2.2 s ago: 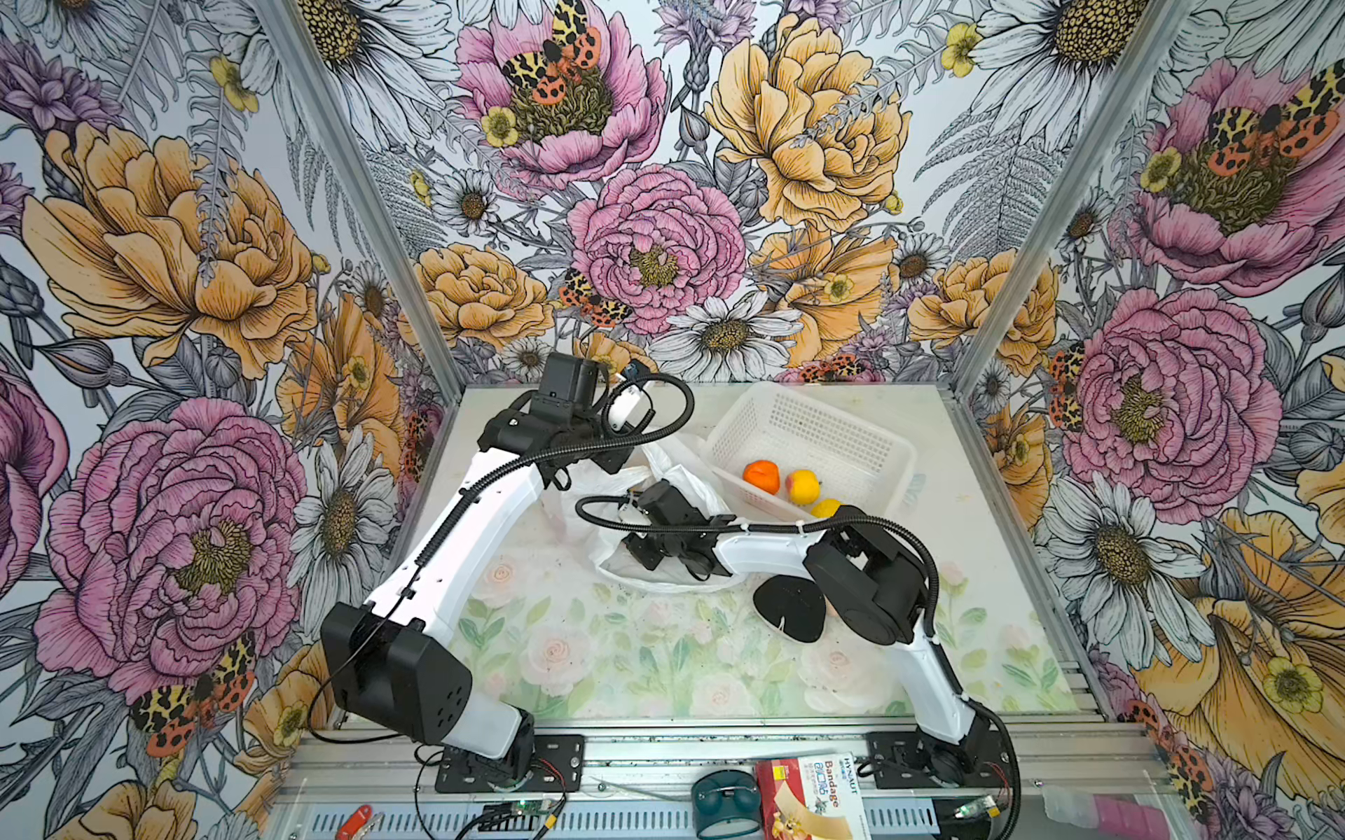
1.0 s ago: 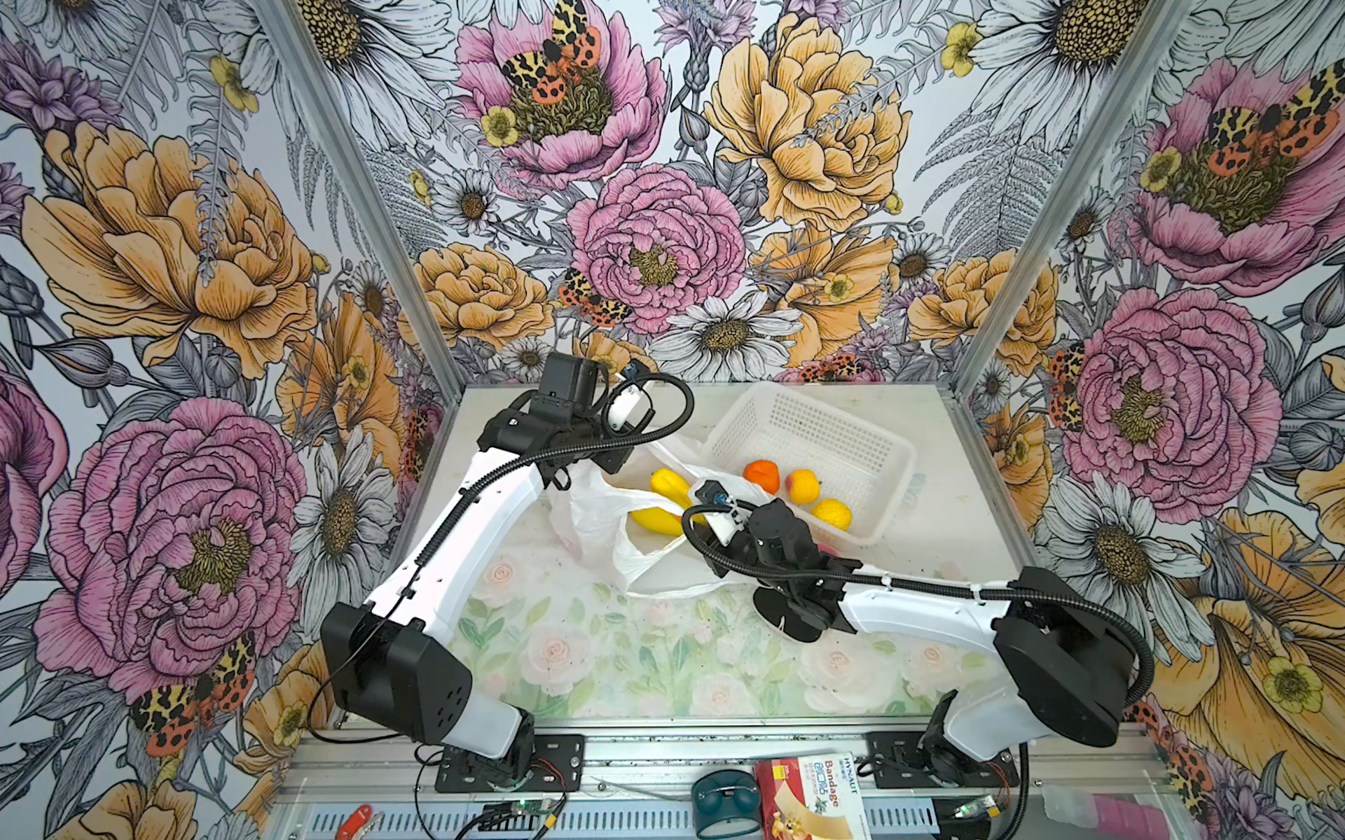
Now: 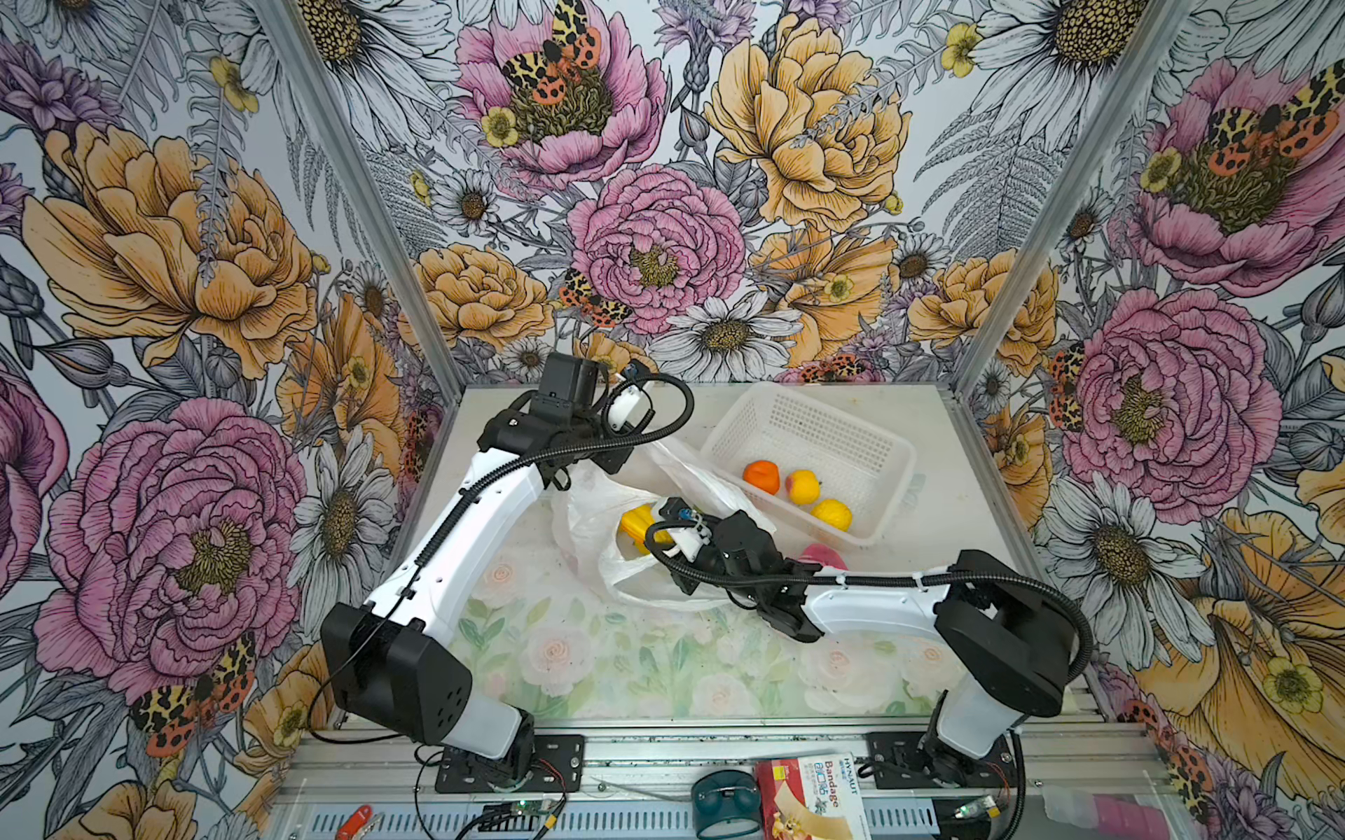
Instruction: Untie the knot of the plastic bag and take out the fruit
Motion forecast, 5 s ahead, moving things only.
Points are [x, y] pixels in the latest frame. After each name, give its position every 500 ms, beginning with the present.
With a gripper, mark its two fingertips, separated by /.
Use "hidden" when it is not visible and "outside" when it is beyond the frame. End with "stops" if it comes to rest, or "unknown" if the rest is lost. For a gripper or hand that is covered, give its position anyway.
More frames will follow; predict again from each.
long yellow-orange fruit: [645, 525] [647, 516] [696, 506] [804, 473] [852, 456] [849, 461] [845, 468] [838, 470] [827, 471] stops
robot's right gripper: [645, 543]/[656, 530] [646, 546]/[657, 530] [690, 535]/[703, 520] [811, 499]/[827, 491] [838, 466]/[851, 469] [839, 476]/[851, 482] [835, 478]/[846, 485] [828, 475]/[851, 489] [834, 465]/[859, 474] [760, 515]/[773, 502] [679, 549]/[685, 539]

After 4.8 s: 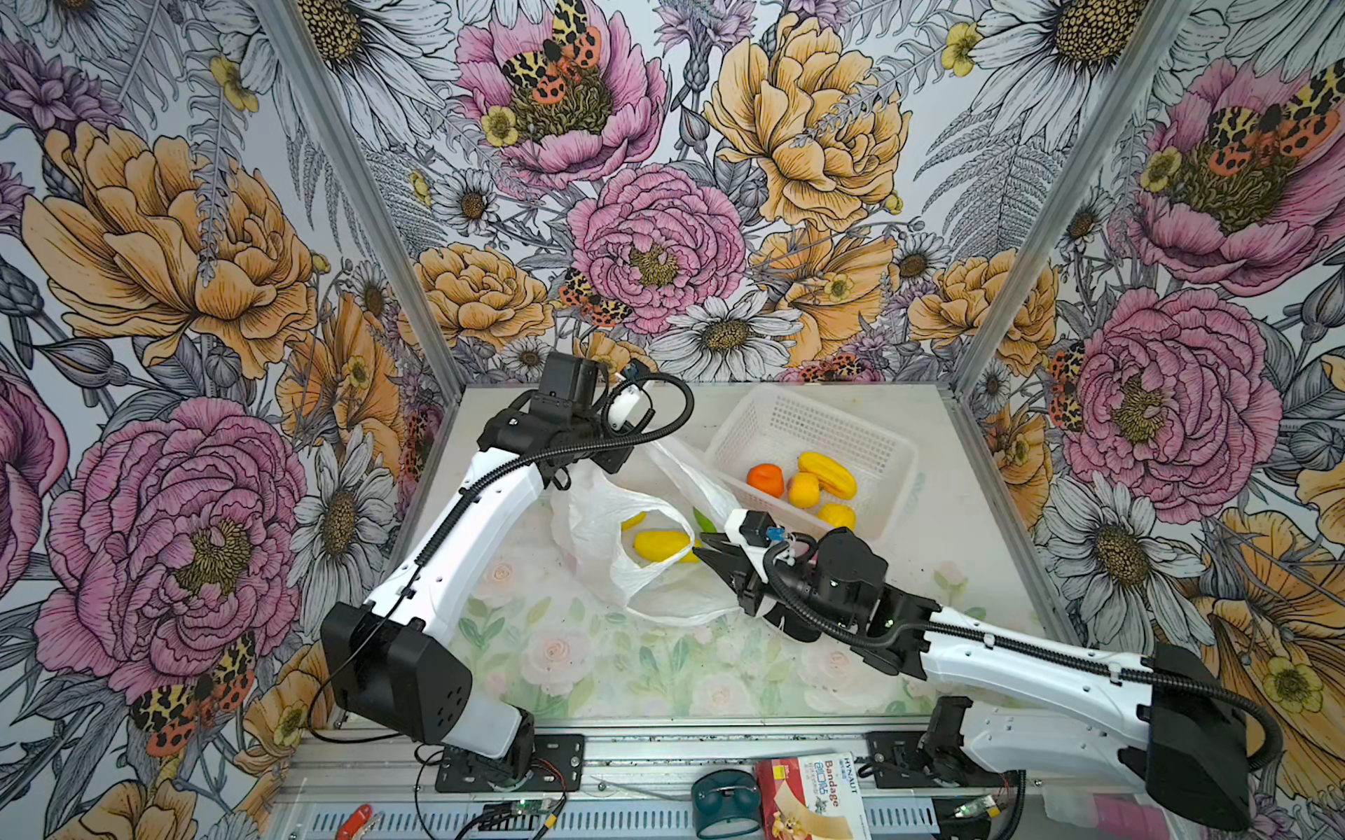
yellow mango: [668, 546] [665, 546] [666, 546] hidden hidden hidden [690, 528] [755, 498] [820, 468] [868, 460] [864, 470]
robot's right gripper: [694, 549]/[700, 537] [681, 548]/[687, 538] [683, 563]/[692, 545] [654, 576]/[671, 540] [667, 557]/[683, 530] [670, 555]/[678, 542] [673, 547]/[681, 534] [710, 527]/[721, 514] [808, 479]/[821, 474] [852, 469]/[864, 473] [852, 477]/[862, 483]

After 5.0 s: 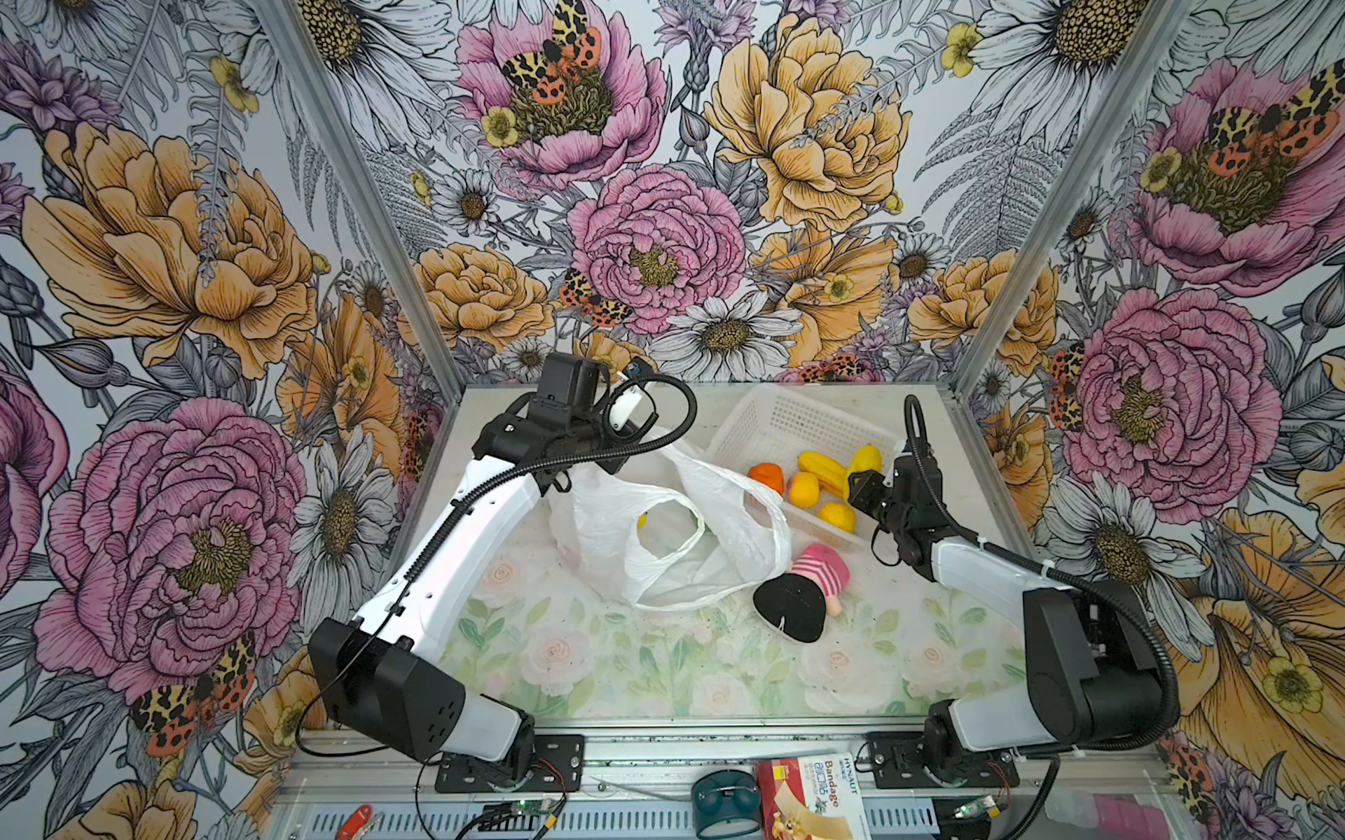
yellow mango: [864, 470] [857, 475] [853, 498] stops
robot's right gripper: [852, 477]/[862, 483] [843, 474]/[858, 486] [845, 469]/[873, 487] [825, 475]/[844, 473] [707, 554]/[711, 545] [684, 566]/[688, 557] [678, 542]/[688, 527] [688, 532]/[714, 499] [698, 524]/[725, 492] [699, 522]/[715, 505] [693, 516]/[706, 504]

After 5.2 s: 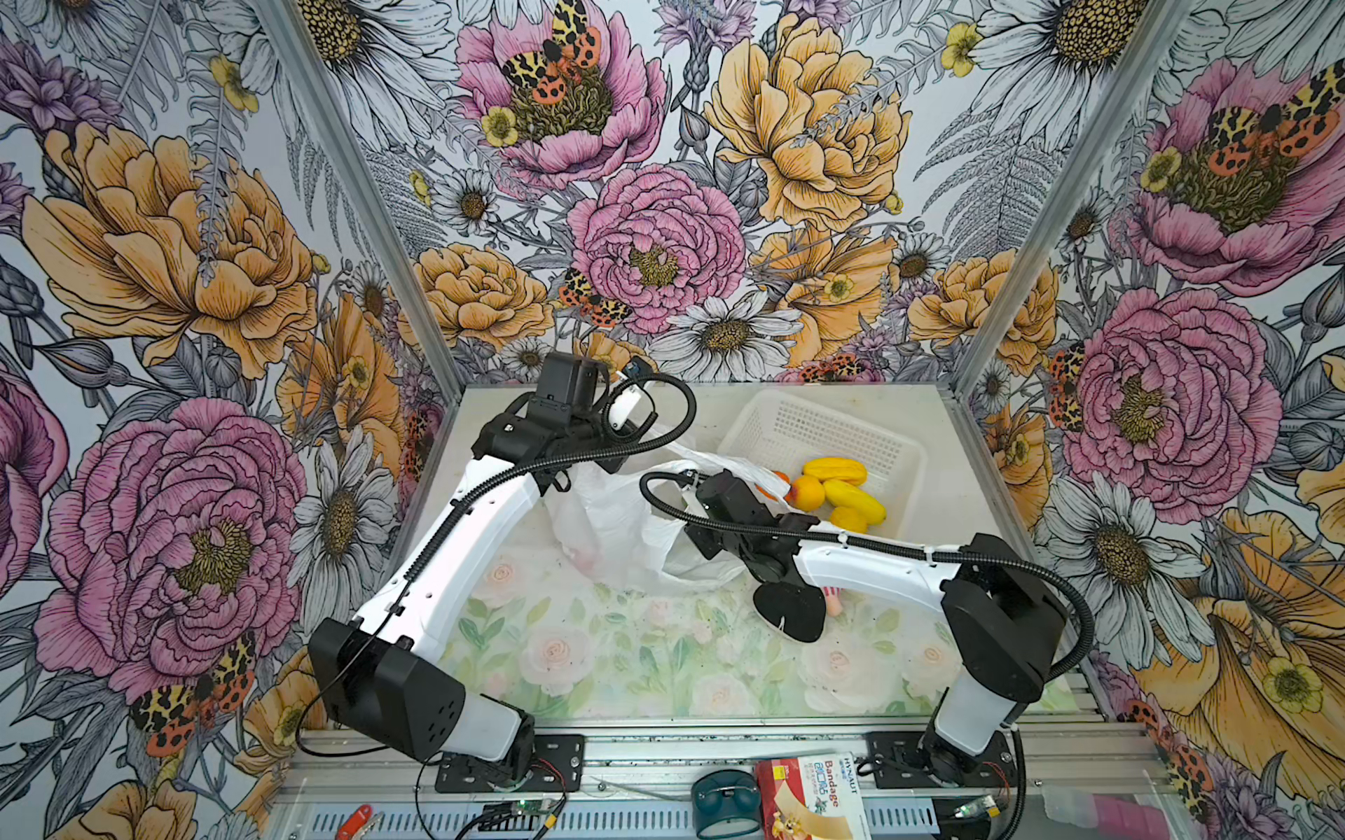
robot's right gripper: [688, 515]/[705, 501] [678, 521]/[716, 494] [687, 516]/[713, 501] [692, 510]/[709, 500] [684, 519]/[695, 510] [680, 532]/[687, 522] [682, 537]/[688, 527] [697, 516]/[724, 495] [686, 530]/[708, 507] [587, 604]/[600, 576] [559, 607]/[574, 578]

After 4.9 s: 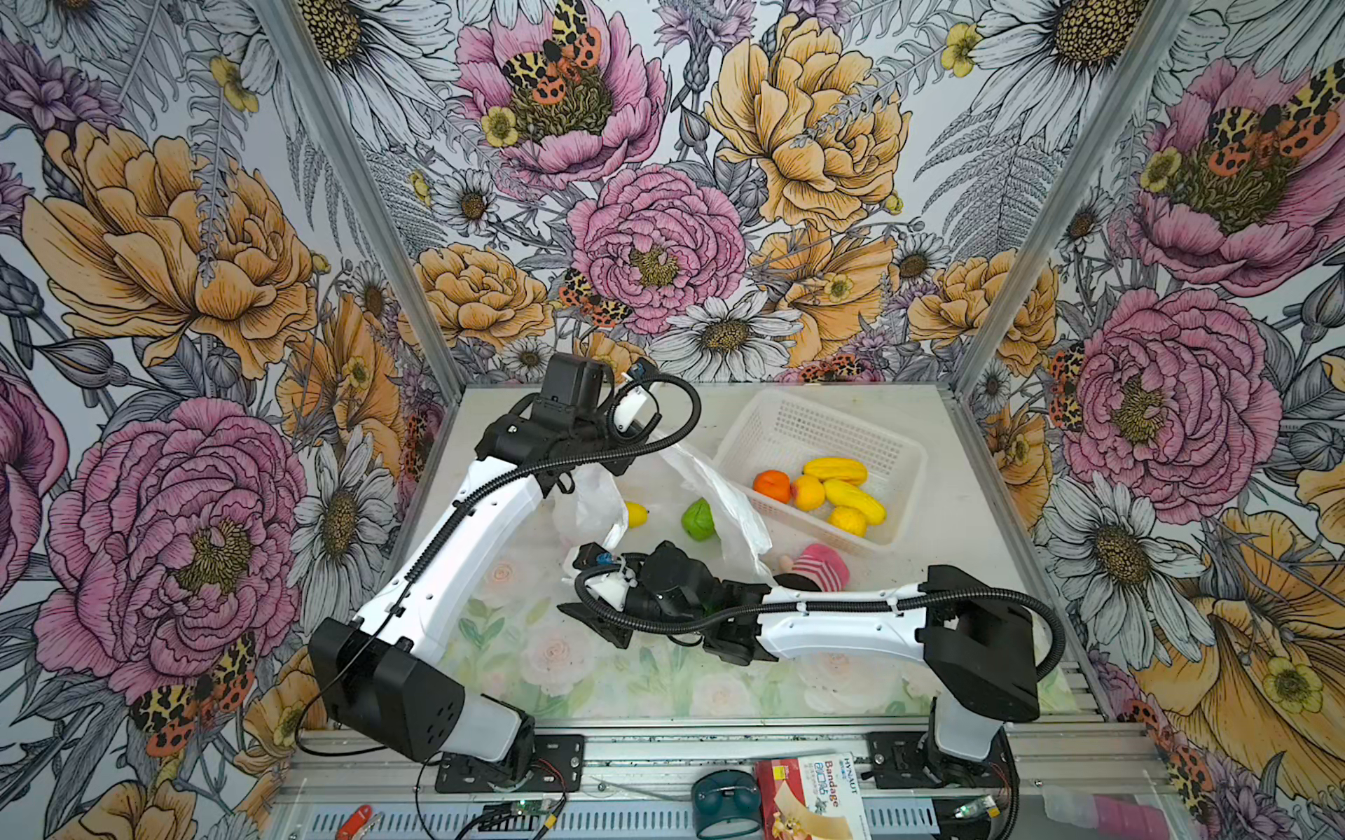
robot's right gripper: [560, 606]/[572, 580] [623, 596]/[648, 563] [696, 571]/[710, 562] [680, 554]/[698, 546] [679, 538]/[718, 528] [696, 533]/[730, 528] [691, 534]/[705, 532] [689, 533]/[701, 530] [674, 507]/[710, 507] [697, 498]/[735, 502] [694, 497]/[729, 499]

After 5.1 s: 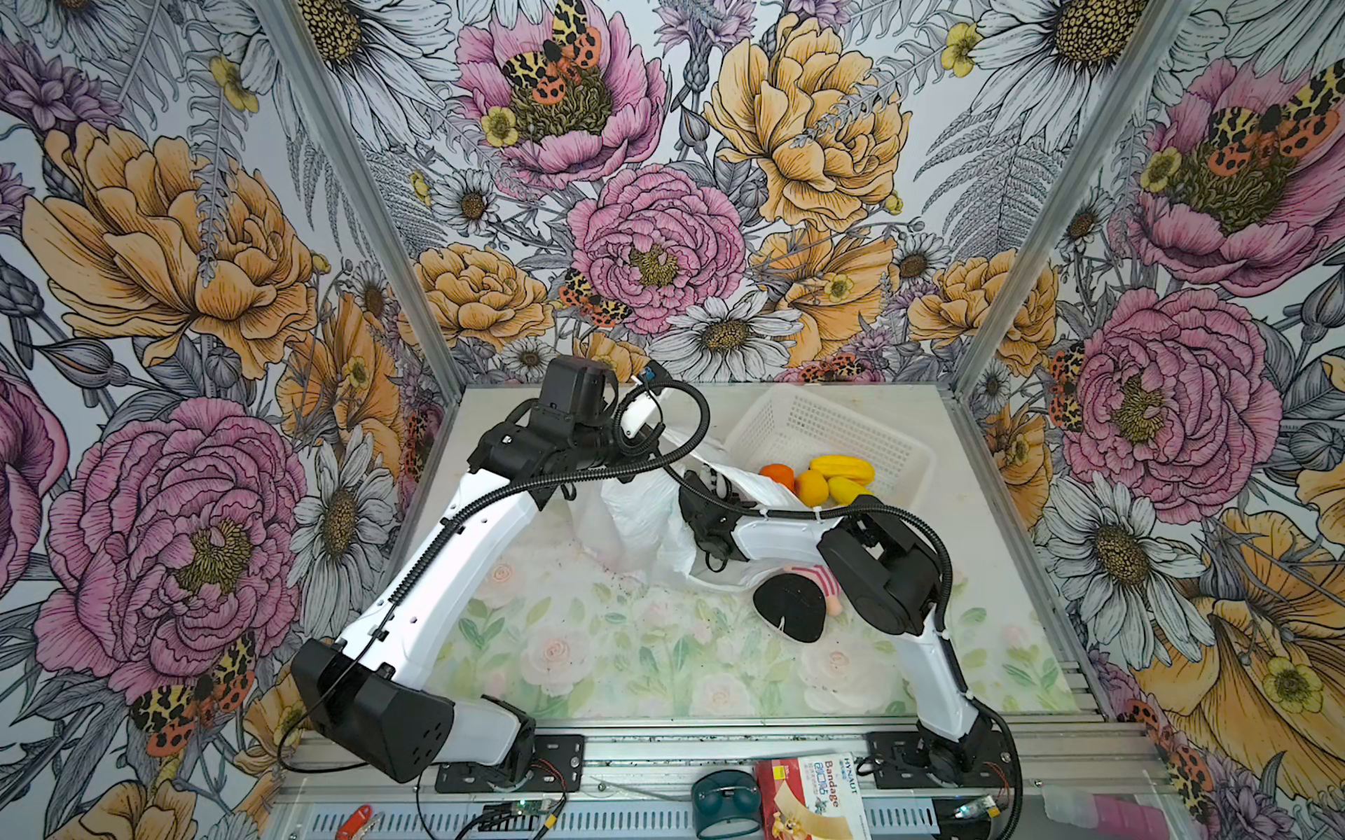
green fruit: hidden [706, 502] [691, 527] [706, 522] [784, 487] [856, 466] [843, 482] stops
robot's right gripper: [695, 497]/[723, 498] [693, 509]/[718, 509] [673, 533]/[698, 529] [683, 524]/[709, 512] [774, 467]/[801, 461] [849, 463]/[876, 469] [824, 486]/[849, 492] [828, 482]/[853, 490] [831, 485]/[873, 499] [816, 483]/[829, 479] [710, 555]/[715, 545]

